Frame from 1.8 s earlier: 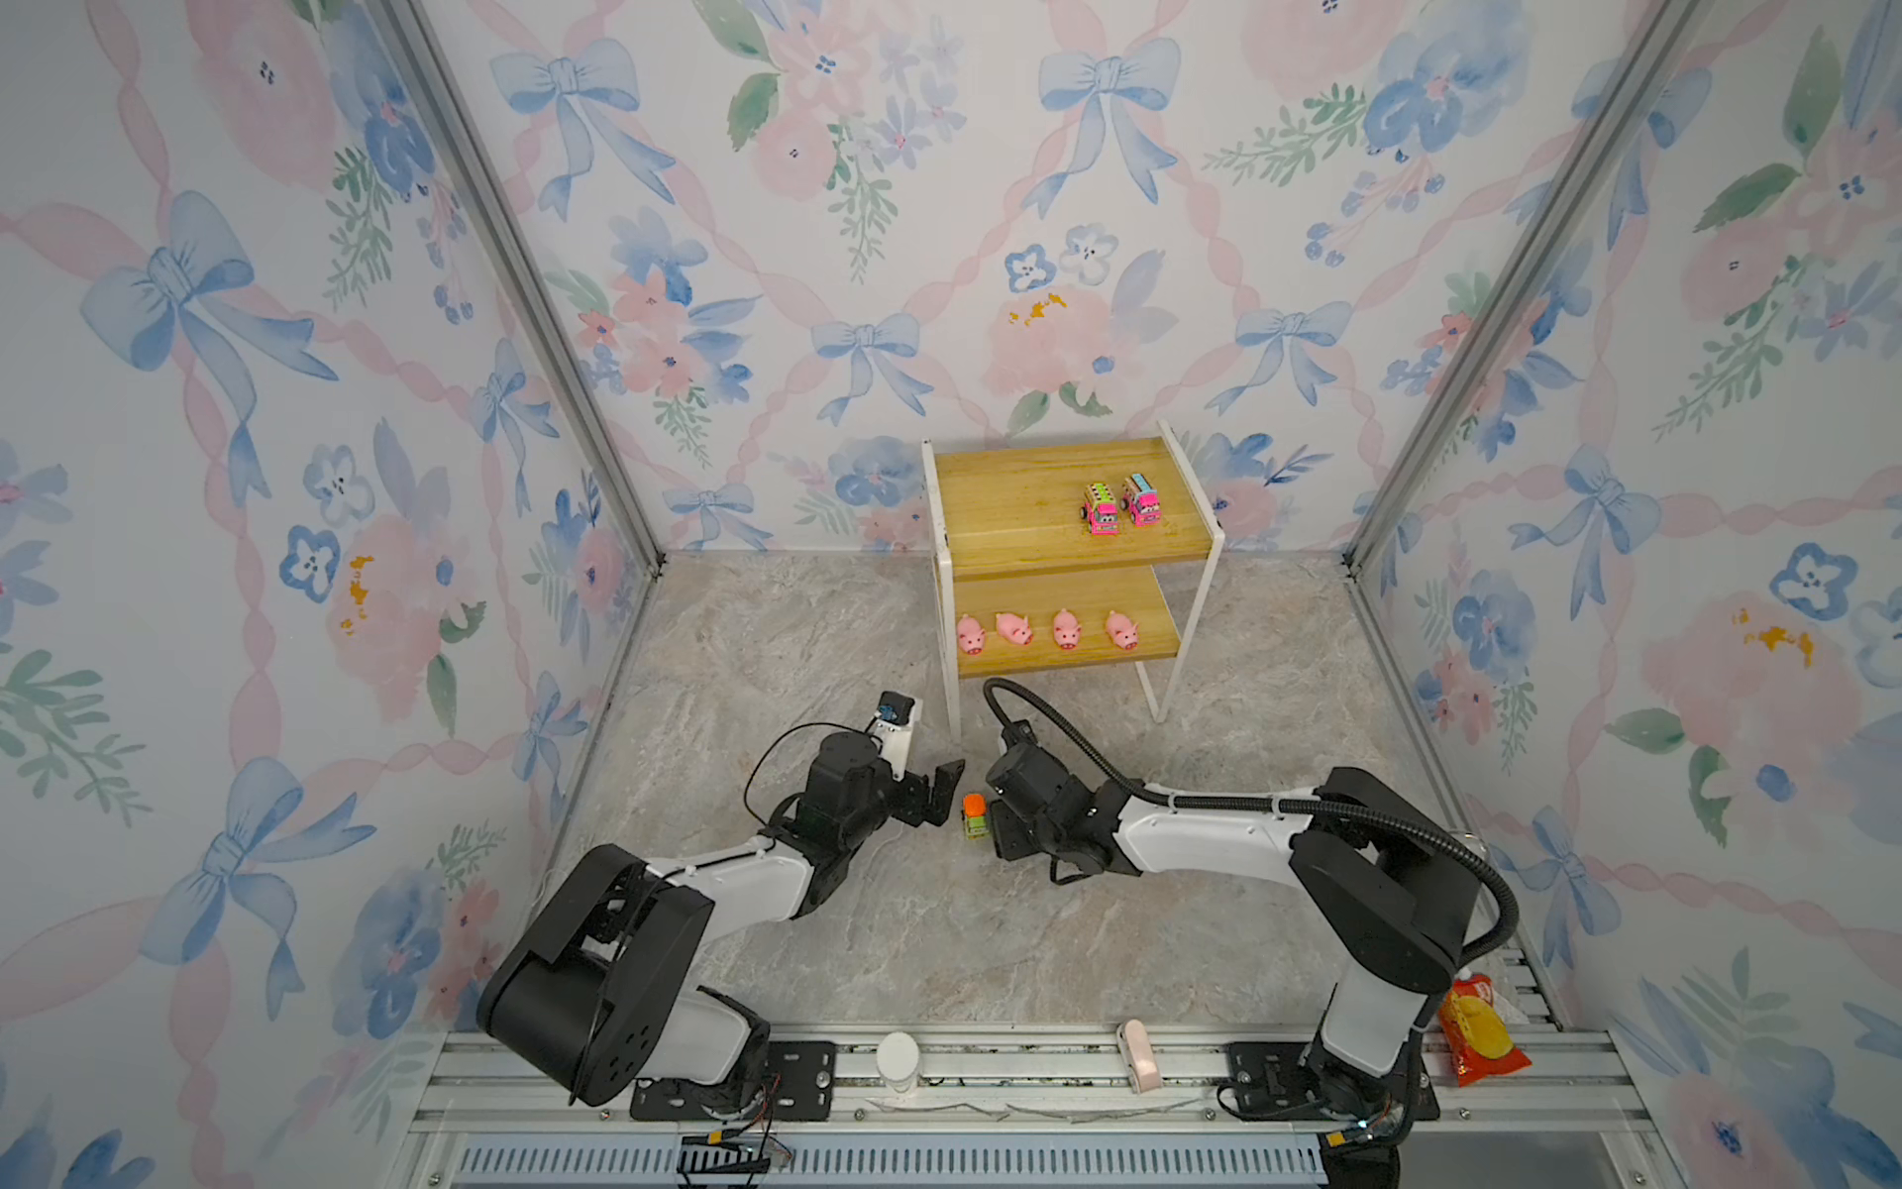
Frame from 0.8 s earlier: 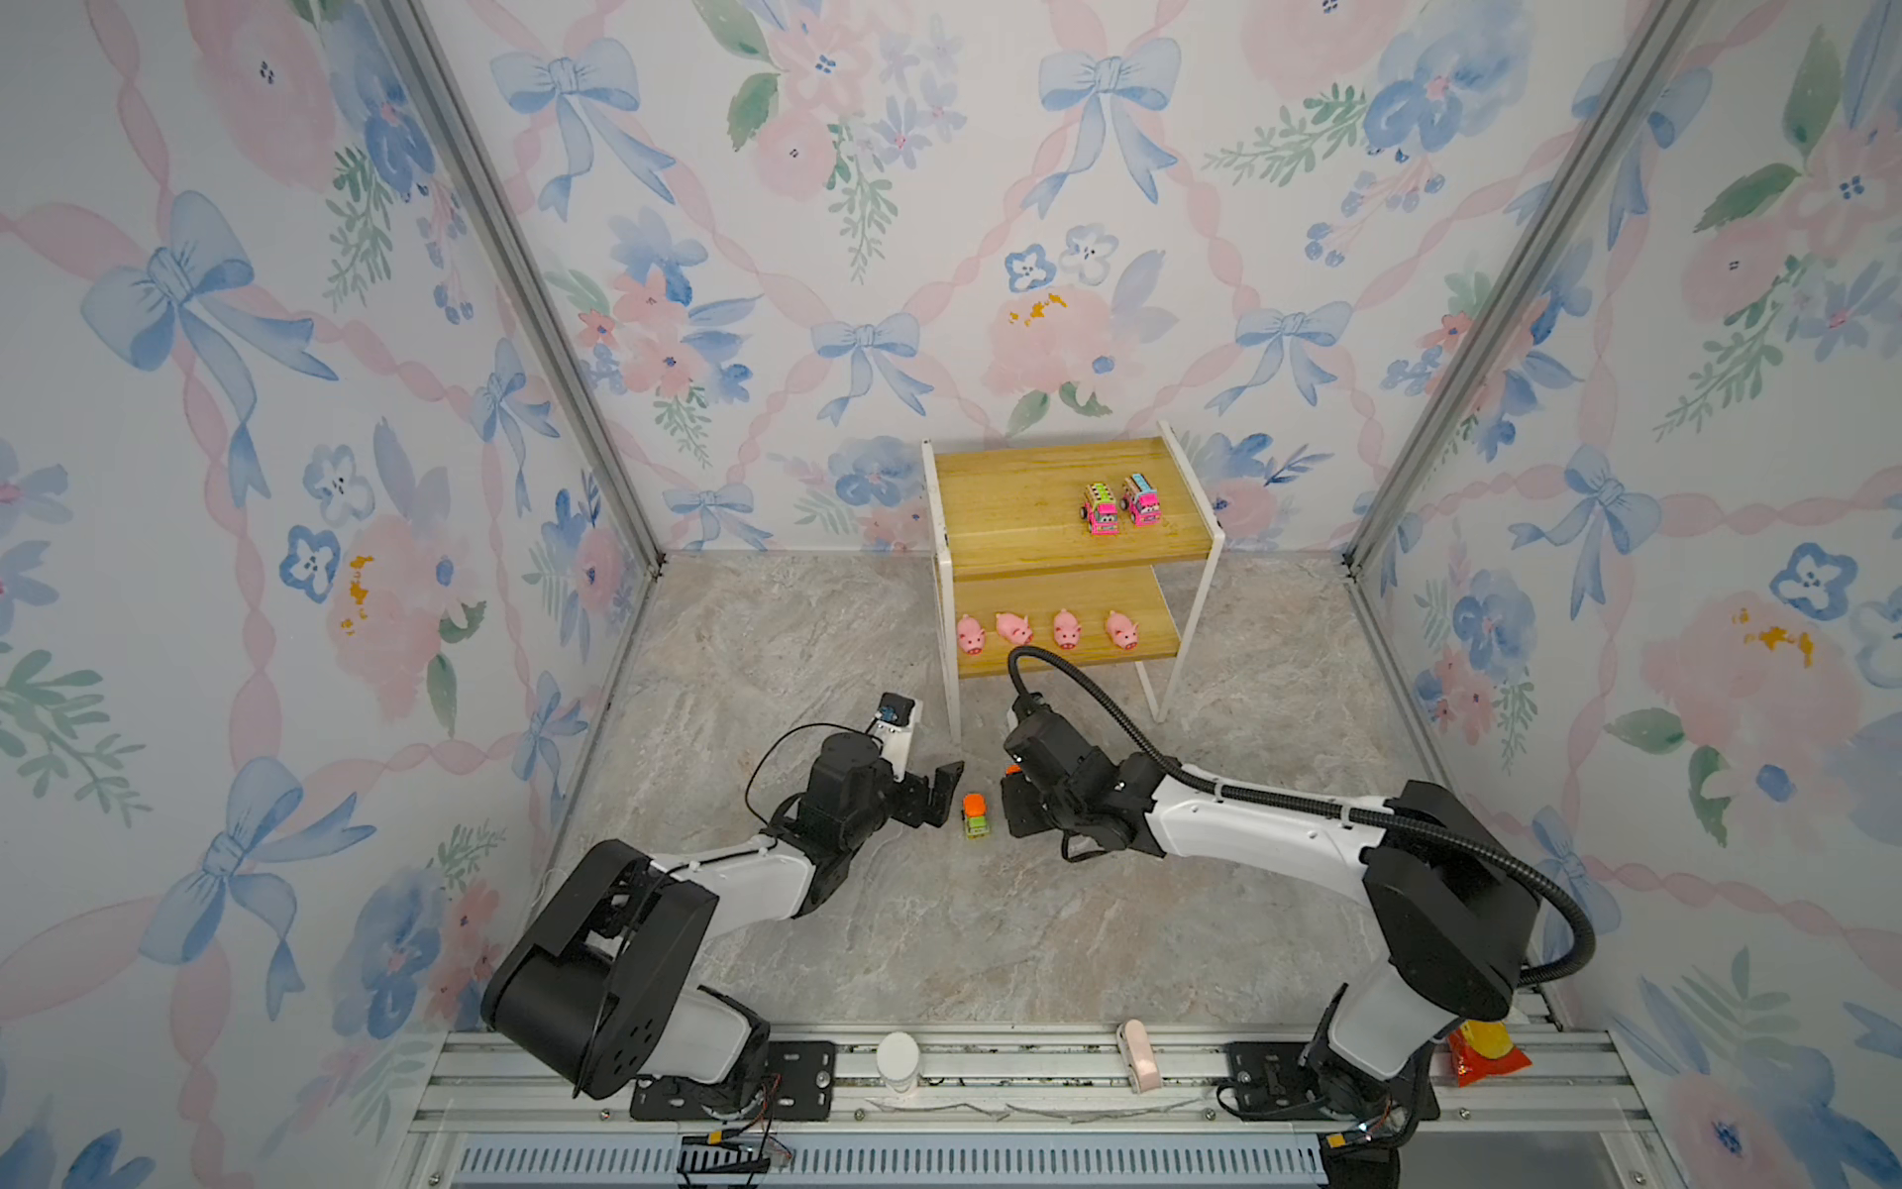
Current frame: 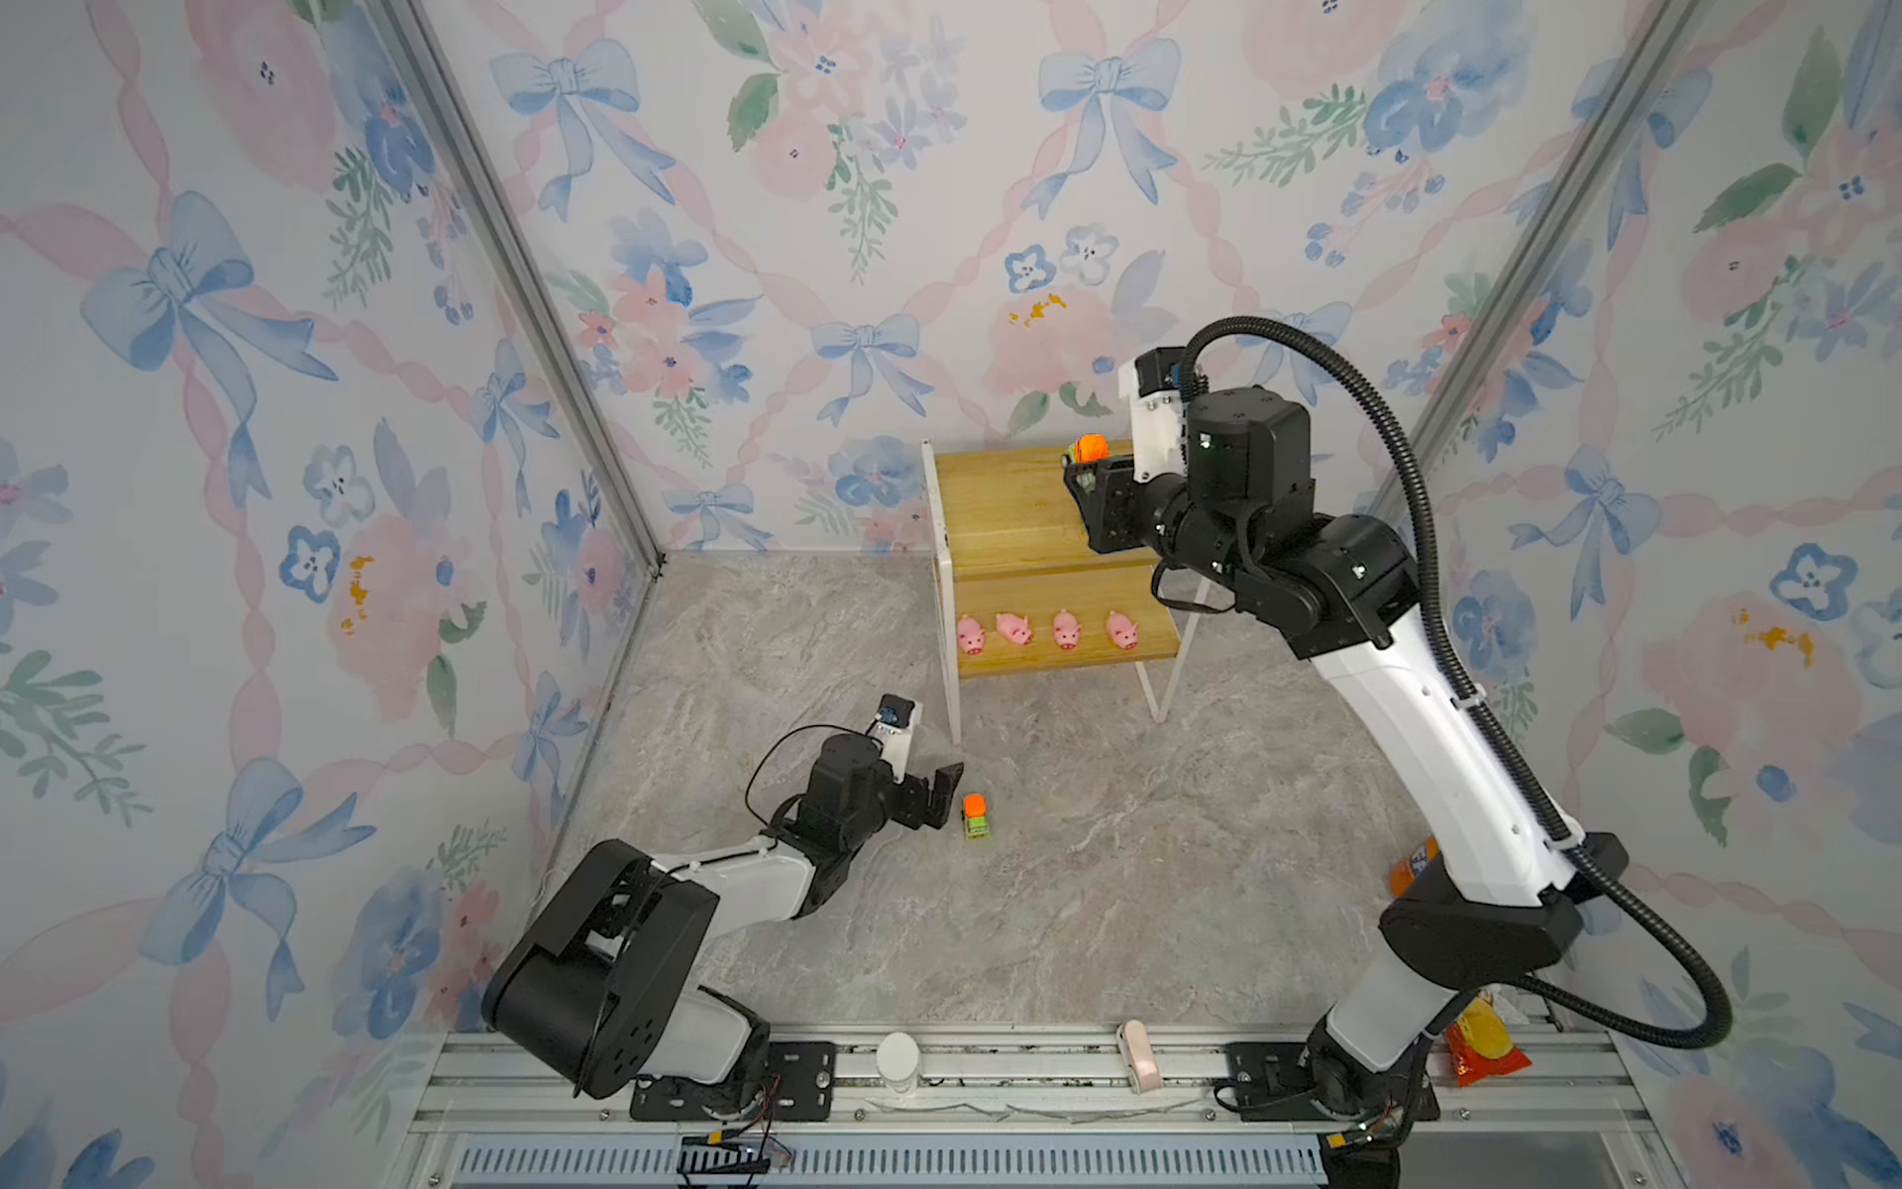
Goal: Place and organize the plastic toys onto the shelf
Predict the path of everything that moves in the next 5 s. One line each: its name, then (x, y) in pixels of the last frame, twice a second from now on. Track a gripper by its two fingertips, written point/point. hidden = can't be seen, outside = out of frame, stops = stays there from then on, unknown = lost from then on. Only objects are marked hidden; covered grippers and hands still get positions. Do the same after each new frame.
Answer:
orange and green toy truck: (1094, 464) (1040, 493) stops
robot's right gripper: (1069, 473)/(1091, 470) (1027, 507)/(1047, 503) (1024, 508)/(1045, 504) (1023, 510)/(1052, 504) (1017, 513)/(1062, 502) (1098, 640)/(1154, 620) (1006, 840)/(1053, 819) (954, 848)/(997, 831) (946, 819)/(984, 807) stops

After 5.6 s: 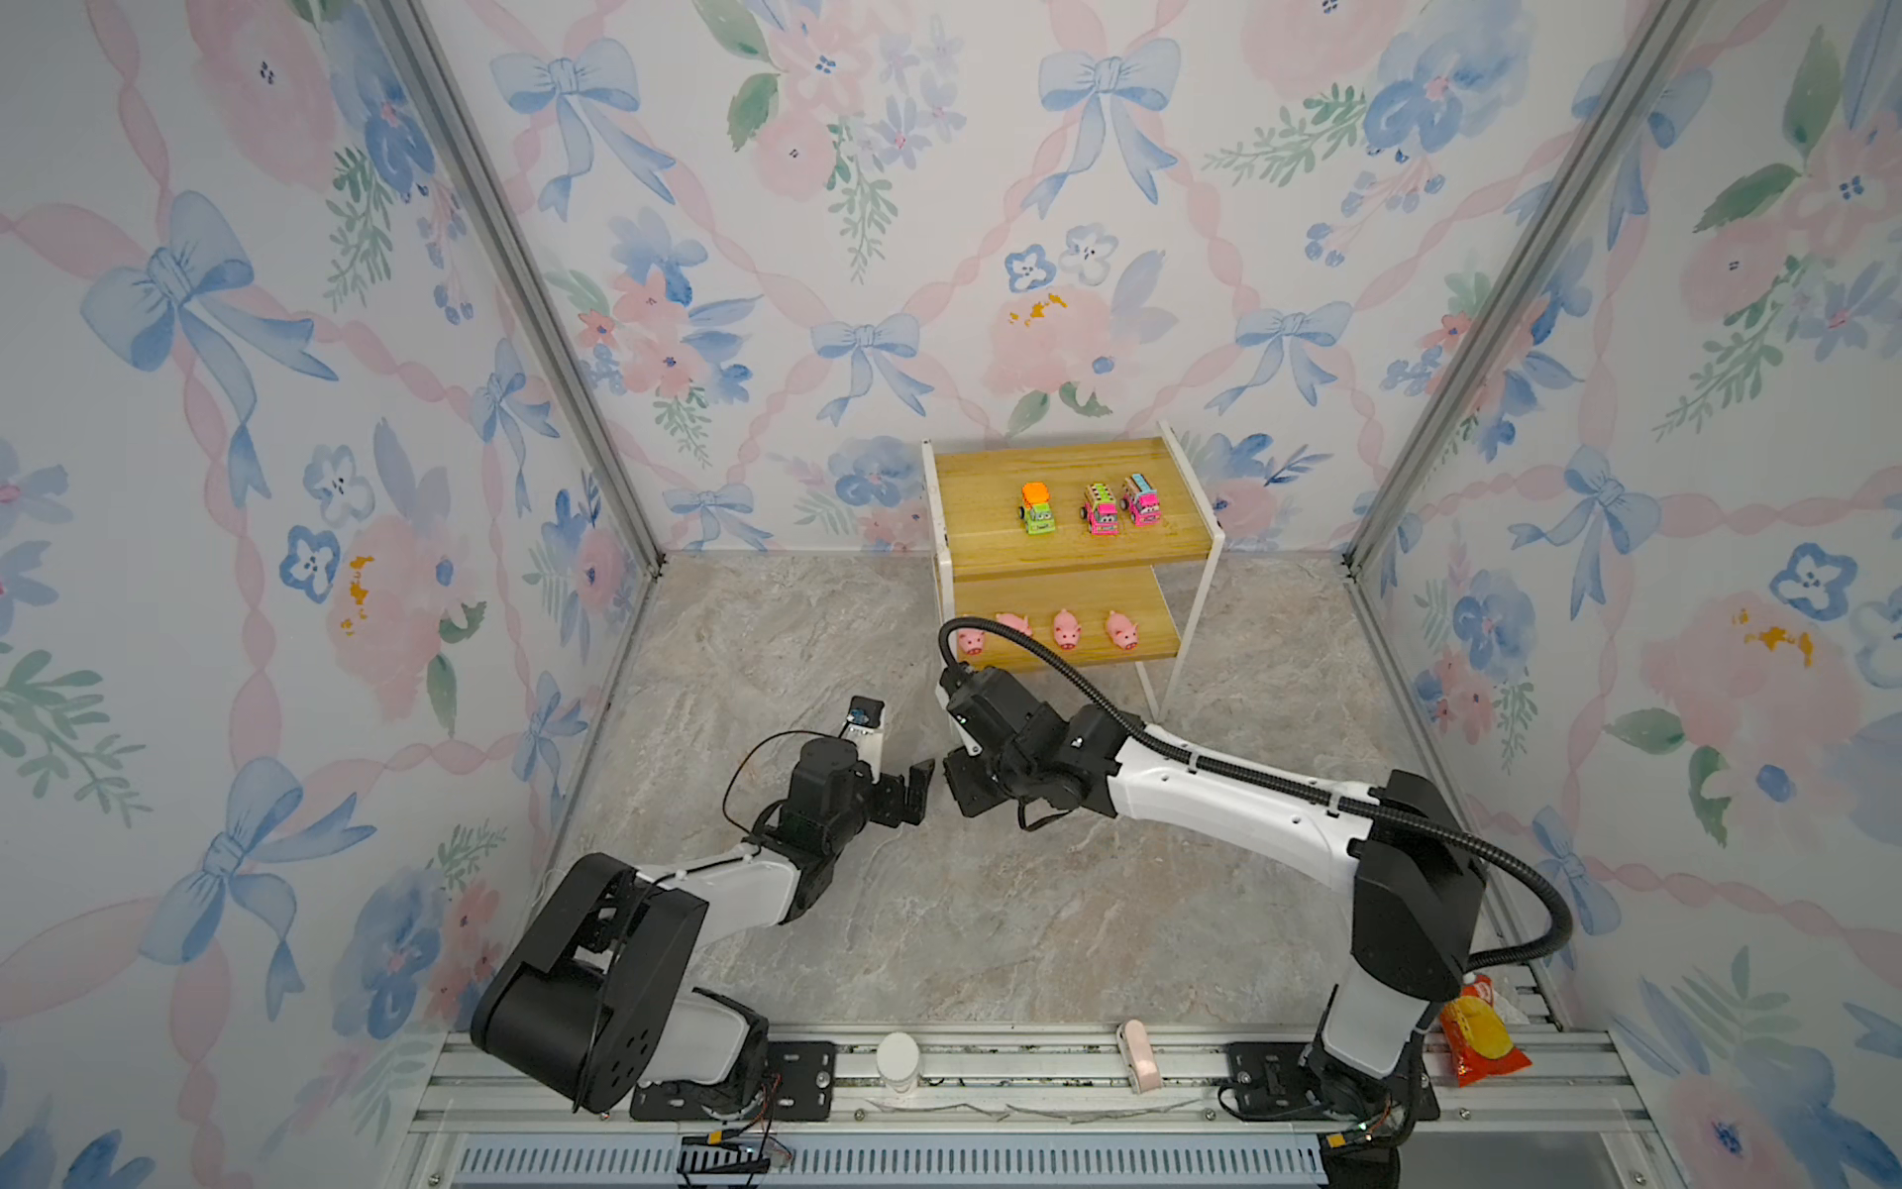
orange and green toy truck: hidden (981, 592) (996, 511) stops
robot's right gripper: (951, 776)/(966, 769) (989, 575)/(1006, 567) (977, 520)/(996, 514) (986, 512)/(1005, 507) (979, 506)/(998, 502) (974, 512)/(992, 507) (972, 510)/(993, 505) (975, 508)/(1001, 502) (969, 509)/(1007, 501) (1145, 572)/(1199, 560) (1287, 775)/(1345, 780)

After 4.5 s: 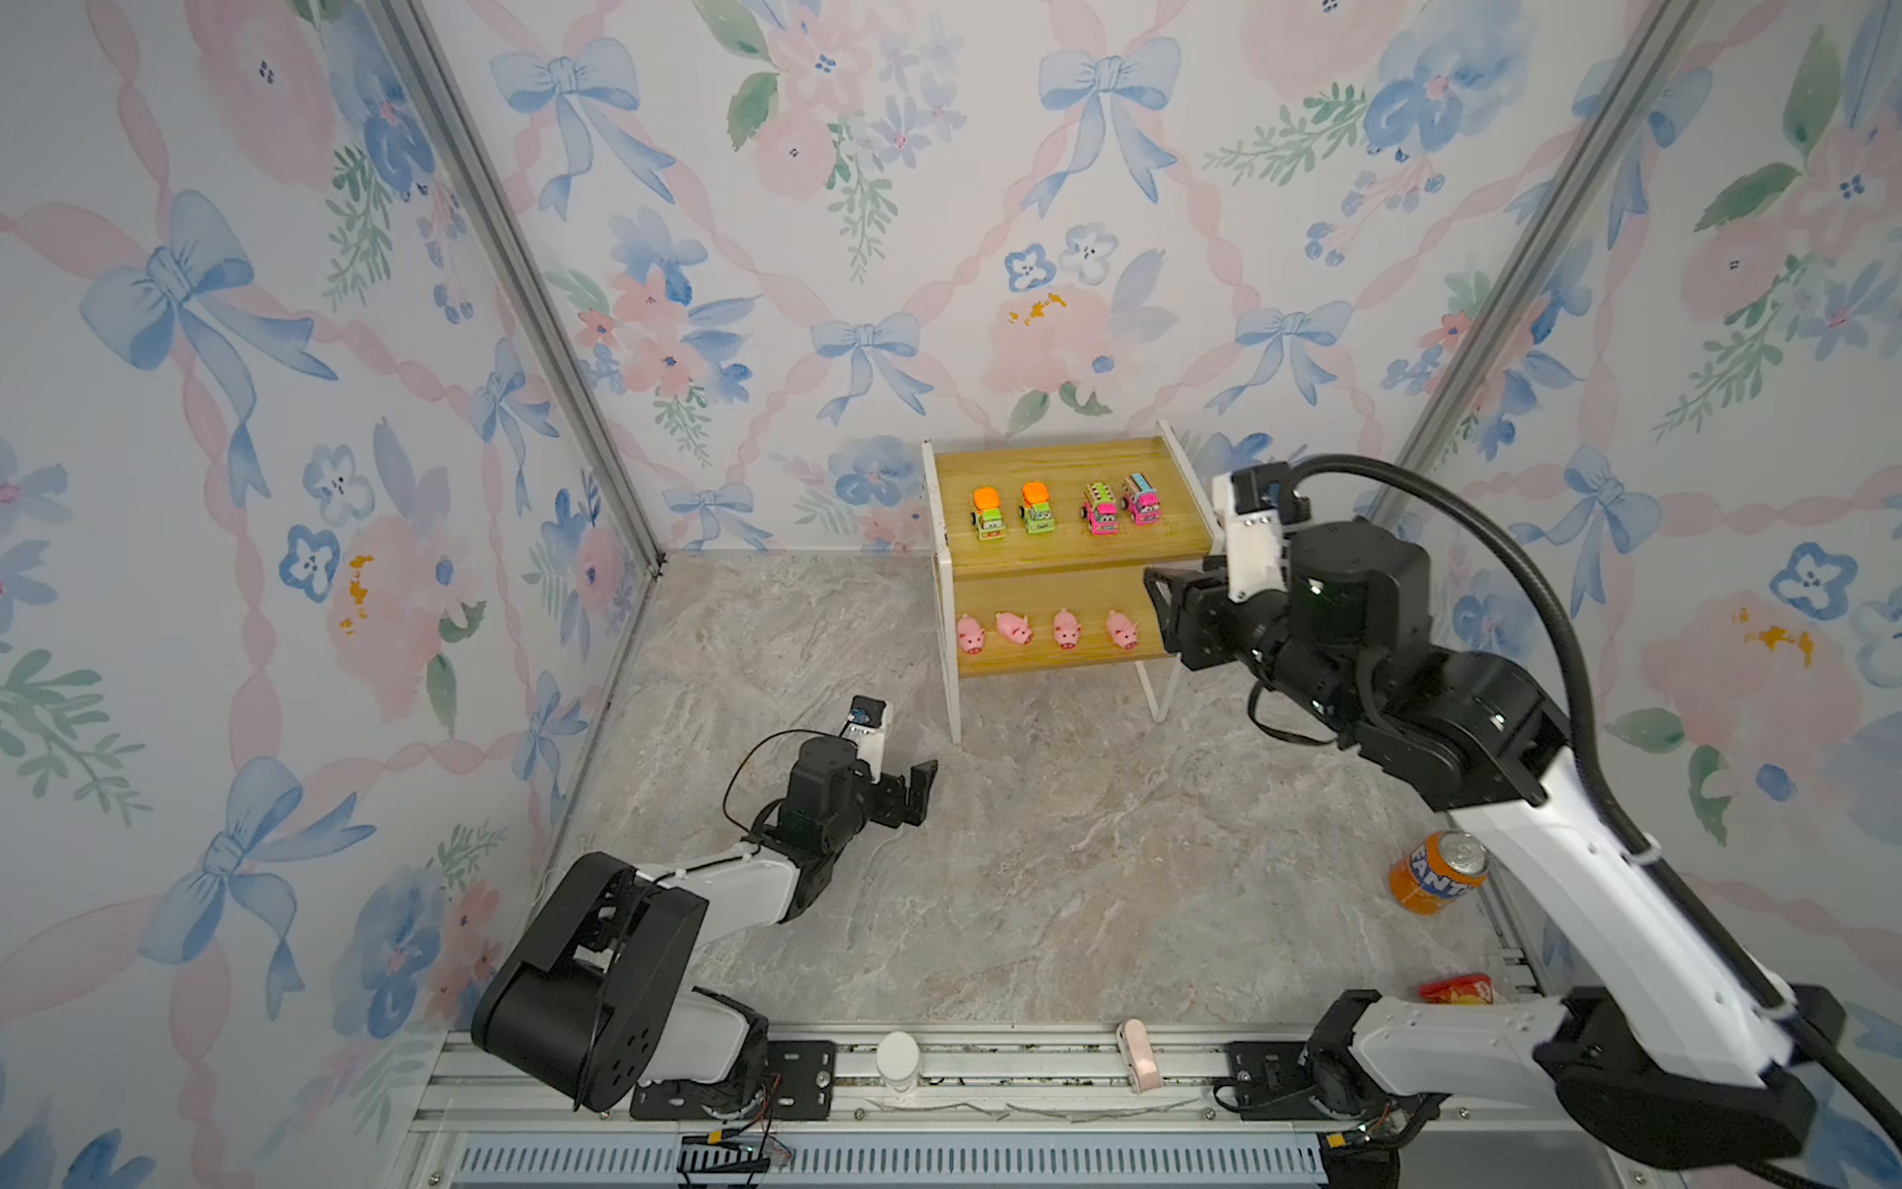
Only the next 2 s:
robot's left gripper: (870, 747)/(935, 766) (875, 747)/(939, 766) (825, 703)/(895, 716) (741, 715)/(815, 714) (737, 714)/(808, 715)
robot's right gripper: (1144, 571)/(1198, 560) (1287, 775)/(1345, 780) (1250, 756)/(1303, 757) (1222, 711)/(1272, 710) (1226, 715)/(1281, 715)

